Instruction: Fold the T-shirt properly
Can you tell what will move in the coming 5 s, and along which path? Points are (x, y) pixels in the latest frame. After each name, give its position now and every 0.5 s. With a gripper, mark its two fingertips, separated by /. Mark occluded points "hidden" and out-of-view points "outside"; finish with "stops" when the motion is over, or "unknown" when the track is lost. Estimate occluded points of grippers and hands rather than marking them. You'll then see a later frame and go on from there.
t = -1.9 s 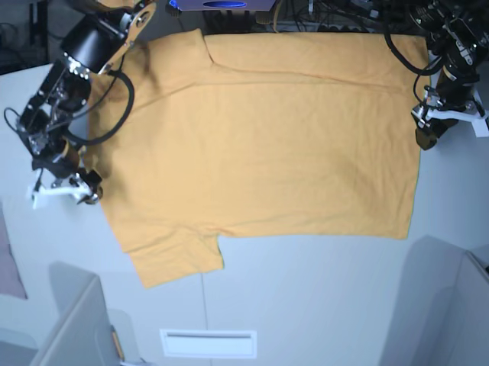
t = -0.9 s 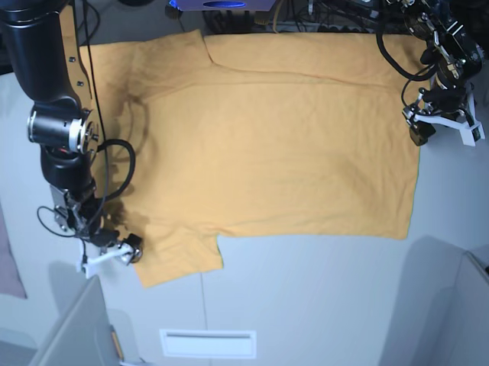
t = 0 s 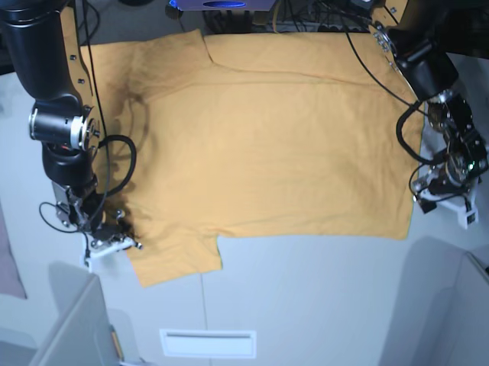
orange T-shirt: (251, 140) (251, 140) (251, 140) (251, 140) (251, 138) (251, 136) (251, 131) (249, 121) (249, 113) (251, 108) (251, 104)
mauve cloth: (8, 263) (8, 263) (8, 263) (8, 263) (7, 259) (7, 251) stops
robot's left gripper: (446, 189)/(420, 202) (414, 227)/(389, 240) (405, 225)/(401, 227) (407, 221)/(406, 222) (407, 225)/(406, 225) (408, 222)/(408, 222) (419, 206)/(419, 206) (424, 181)/(424, 181) (430, 180)/(430, 180) (430, 164)/(429, 165) (431, 150)/(431, 150)
robot's right gripper: (126, 244)/(125, 243) (126, 244)/(126, 243) (126, 244)/(125, 243) (122, 259)/(121, 259) (123, 251)/(123, 251) (126, 248)/(125, 248) (111, 232)/(111, 231) (101, 205)/(100, 204) (90, 198)/(89, 198) (85, 179)/(84, 179) (92, 152)/(91, 151)

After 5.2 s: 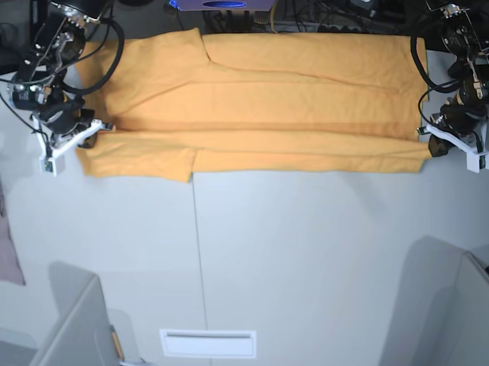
orange T-shirt: (251, 104) (249, 98) (248, 98) (248, 95) (248, 95) (249, 101) (253, 128) (257, 156) (259, 161) stops
mauve cloth: (7, 249) (7, 249) (5, 232) (5, 205) (7, 187) (7, 187) (6, 190) (5, 194) stops
robot's left gripper: (431, 152)/(431, 152) (428, 137)/(428, 137) (429, 135)/(429, 135) (427, 122)/(426, 122) (430, 120)/(424, 121) (450, 126)/(443, 129) (404, 113)/(404, 113) (406, 162)/(405, 162) (432, 191)/(432, 191) (465, 141)/(458, 144) (445, 148)/(422, 162)
robot's right gripper: (90, 148)/(89, 148) (85, 126)/(85, 126) (86, 120)/(85, 120) (83, 112)/(82, 112) (84, 111)/(81, 110) (97, 118)/(93, 117) (116, 109)/(116, 109) (128, 173)/(128, 173) (118, 208)/(118, 208) (121, 149)/(120, 149) (128, 149)/(127, 149)

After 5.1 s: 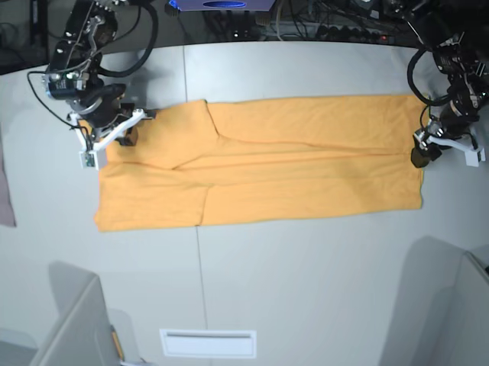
orange T-shirt: (261, 161) (261, 161) (261, 161) (271, 161) (266, 162) (249, 162) (238, 162) stops
mauve cloth: (5, 194) (5, 194) (5, 194) (4, 189) (3, 184) (3, 181) (4, 172) (5, 158) (4, 145) (4, 136) (3, 130)
robot's left gripper: (438, 149)/(416, 163) (428, 152)/(406, 161) (409, 155)/(408, 155) (436, 163)/(434, 163) (390, 169)/(388, 169) (322, 176)/(320, 175) (281, 176)/(279, 175) (275, 173)/(272, 172) (278, 172)/(271, 170) (252, 166)/(224, 155) (215, 170)/(188, 157)

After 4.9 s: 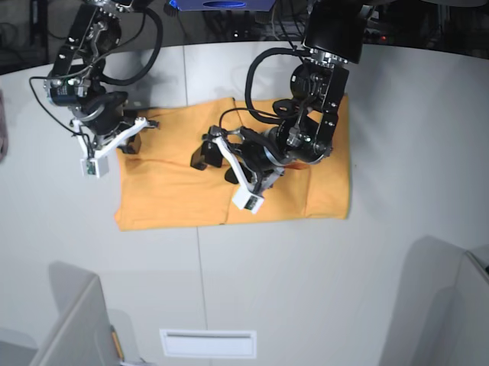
mauve cloth: (3, 130) (3, 130) (3, 130) (2, 133) (3, 137) (6, 139) (10, 136) (13, 131) hidden hidden hidden
robot's left gripper: (222, 174)/(193, 161) (297, 186)/(297, 186) (301, 149)/(301, 149) (240, 131)/(240, 131) (329, 168)/(329, 168) (309, 178)/(309, 178) (280, 201)/(279, 201) (252, 212)/(252, 213) (309, 195)/(309, 195) (410, 146)/(409, 146) (409, 145)/(409, 145)
robot's right gripper: (133, 155)/(133, 155) (132, 155)/(132, 155) (134, 155)/(134, 155) (134, 156)/(134, 155) (134, 160)/(134, 160) (134, 158)/(134, 158) (135, 158)/(134, 158) (134, 158)/(134, 158) (131, 177)/(118, 174) (120, 193)/(99, 183) (151, 183)/(132, 176)

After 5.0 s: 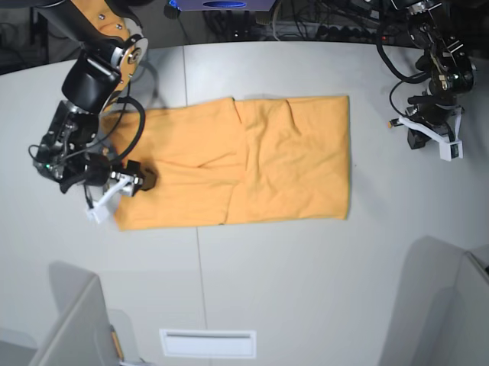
orange T-shirt: (235, 162) (237, 164) (239, 167) (249, 166) (271, 163) (286, 161) (294, 160) (301, 159) stops
robot's left gripper: (409, 145)/(409, 145) (380, 148)/(380, 148) (342, 164)/(342, 164) (340, 166)/(340, 166) (355, 158)/(355, 157) (355, 154)/(354, 154) (357, 150)/(357, 150) (358, 142)/(358, 141) (449, 129)/(449, 129) (452, 122)/(452, 122) (463, 119)/(463, 119)
robot's right gripper: (151, 183)/(132, 176) (146, 180)/(141, 178) (153, 186)/(152, 186) (187, 207)/(185, 207) (256, 201)/(254, 201) (299, 193)/(297, 194) (322, 177)/(320, 178) (334, 171)/(332, 171) (355, 155)/(328, 164) (354, 170)/(329, 185) (278, 180)/(277, 180)

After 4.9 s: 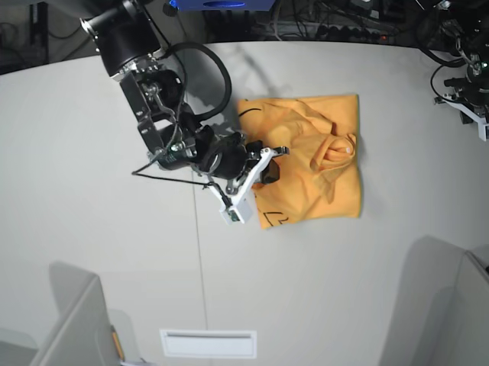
robot's right gripper: (276, 181)/(276, 181) (314, 144)/(314, 144) (327, 139)/(327, 139) (330, 132)/(307, 149) (319, 143)/(299, 159) (309, 159)/(308, 159) (340, 196)/(339, 197) (352, 216)/(351, 217) (347, 193)/(329, 208) (308, 187)/(307, 187) (309, 155)/(309, 155)

